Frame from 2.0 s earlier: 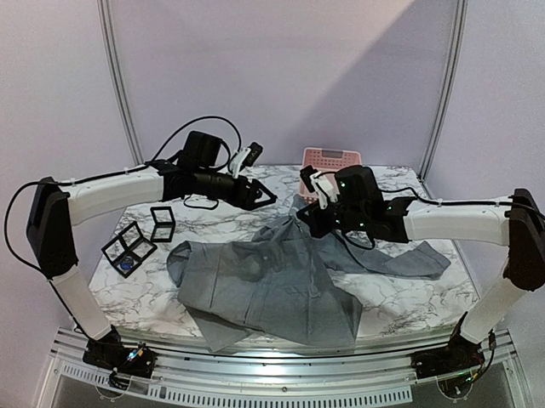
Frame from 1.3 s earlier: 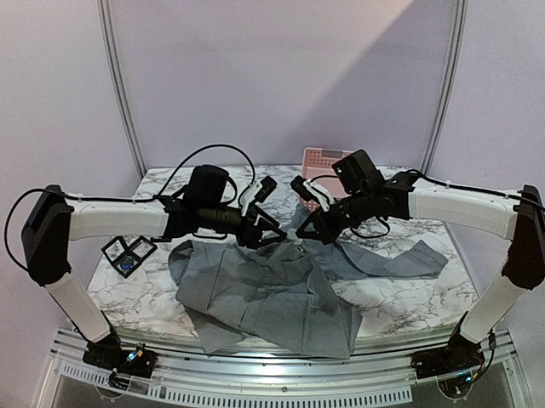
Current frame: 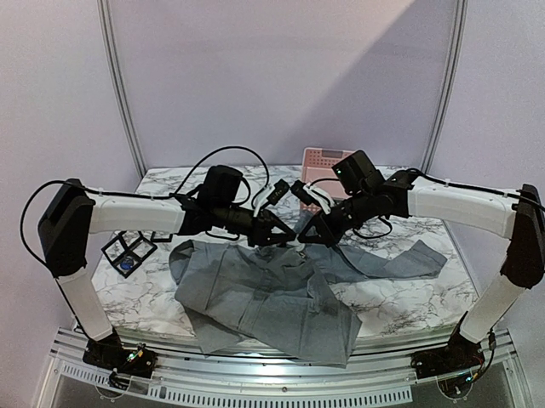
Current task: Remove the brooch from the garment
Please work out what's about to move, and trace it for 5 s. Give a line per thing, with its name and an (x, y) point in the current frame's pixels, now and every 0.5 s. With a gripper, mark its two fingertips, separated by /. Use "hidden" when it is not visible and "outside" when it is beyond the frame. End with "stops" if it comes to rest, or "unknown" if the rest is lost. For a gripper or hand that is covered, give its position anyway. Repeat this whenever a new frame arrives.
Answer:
round white brooch: (295, 240) (297, 240) (298, 243) (297, 245) (295, 246) (297, 229) (297, 228) (297, 227) (297, 227) (296, 227) (296, 232)
robot's left gripper: (294, 236)/(295, 238) (294, 238)/(295, 240) (296, 240)/(296, 241) (294, 249)/(294, 249) (289, 243)/(289, 244) (290, 227)/(291, 227) (290, 227)/(290, 227) (290, 226)/(291, 227) (290, 227)/(290, 227) (284, 216)/(288, 221) (279, 230)/(283, 238)
robot's right gripper: (299, 239)/(300, 239) (300, 240)/(300, 240) (301, 241)/(302, 240) (300, 235)/(305, 231) (308, 231)/(314, 228) (308, 230)/(312, 229) (304, 233)/(307, 232) stops

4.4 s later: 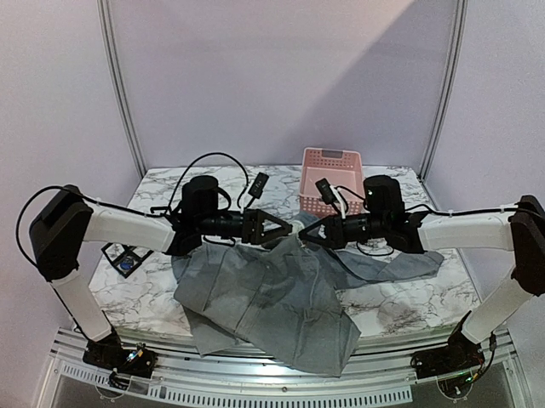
round white brooch: (296, 228) (296, 228) (295, 239) (296, 242) (296, 246) (298, 249) (298, 247) (297, 246) (296, 246) (293, 246) (290, 246)
robot's left gripper: (287, 226)/(291, 229) (280, 224)/(285, 232) (283, 237)/(287, 243) (292, 241)/(294, 244) (296, 246)/(296, 247) (296, 249)/(296, 250) (295, 244)/(295, 244) (295, 244)/(295, 244) (295, 245)/(295, 245) (293, 246)/(293, 246) (288, 246)/(289, 246)
robot's right gripper: (300, 235)/(301, 235) (304, 233)/(304, 232) (302, 244)/(302, 244) (301, 248)/(301, 247) (301, 249)/(302, 247) (305, 238)/(309, 234) (301, 246)/(306, 244) (299, 249)/(302, 248) (298, 251)/(299, 251) (296, 251)/(296, 251) (291, 251)/(292, 251)

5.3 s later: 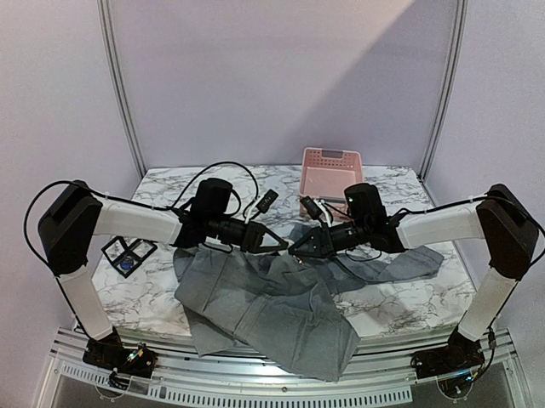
round white brooch: (288, 247) (287, 246) (291, 241) (292, 239) (293, 238) (293, 237) (293, 237) (294, 236) (294, 235) (292, 234) (289, 236)
robot's right gripper: (291, 251)/(291, 251) (289, 251)/(290, 252) (299, 237)/(301, 236) (297, 241)/(299, 241) (297, 242)/(297, 242) (298, 241)/(298, 241) (299, 241)/(299, 241) (296, 245)/(298, 244) (296, 243)/(297, 242) (295, 241)/(295, 241) (291, 240)/(291, 240)

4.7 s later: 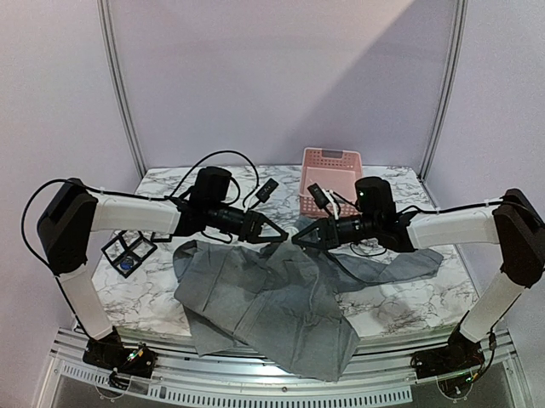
robot's right gripper: (293, 240)/(294, 240) (290, 242)/(290, 242) (288, 244)/(289, 245) (287, 244)/(287, 245) (287, 246)/(288, 247) (286, 246)/(288, 247) (286, 243)/(289, 245) (298, 226)/(303, 227) (302, 238)/(305, 237) (300, 233)/(303, 232) (301, 229)/(302, 229)

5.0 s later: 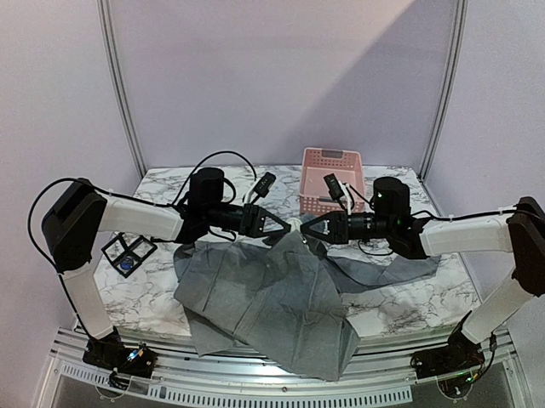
round white brooch: (295, 225) (293, 227) (294, 229) (295, 231) (296, 233) (298, 235) (304, 241) (320, 234) (329, 213) (303, 205) (295, 215)
robot's left gripper: (289, 229)/(289, 229) (290, 232)/(290, 232) (286, 240)/(290, 243) (290, 251)/(292, 254) (288, 254)/(288, 254) (288, 254)/(288, 254) (288, 254)/(288, 254) (285, 253)/(288, 256) (262, 210)/(275, 220) (272, 202)/(282, 211) (283, 211)/(288, 214)
robot's right gripper: (301, 229)/(302, 229) (299, 228)/(299, 228) (300, 231)/(301, 231) (303, 231)/(303, 230) (303, 233)/(303, 233) (305, 235)/(305, 235) (310, 241)/(311, 241) (323, 233)/(323, 233) (336, 210)/(336, 210) (310, 205)/(310, 205) (301, 214)/(301, 214)

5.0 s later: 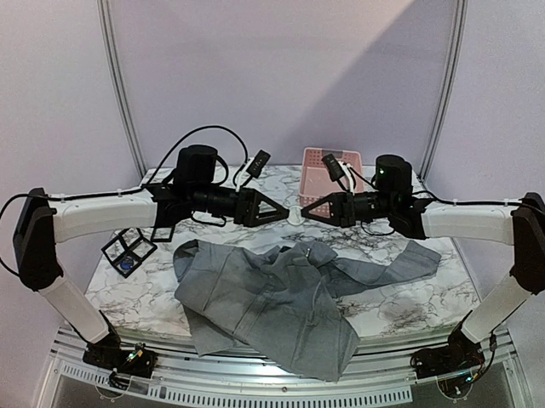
round white brooch: (295, 215) (293, 216) (293, 216) (290, 200) (290, 198) (290, 198) (290, 198) (290, 199) stops
robot's left gripper: (283, 211)/(288, 214) (287, 214)/(288, 215) (289, 217)/(289, 217) (284, 202)/(284, 202) (284, 200)/(285, 200) (285, 200)/(285, 200) (286, 202)/(286, 202) (285, 202)/(286, 202) (285, 202)/(285, 202) (284, 205)/(284, 205) (283, 206)/(283, 206)
robot's right gripper: (302, 214)/(302, 214) (299, 214)/(299, 214) (299, 214)/(299, 214) (297, 213)/(298, 211) (292, 211)/(295, 208) (291, 206)/(294, 203) (290, 205)/(293, 203) (289, 202)/(290, 201) (288, 202)/(289, 202) stops

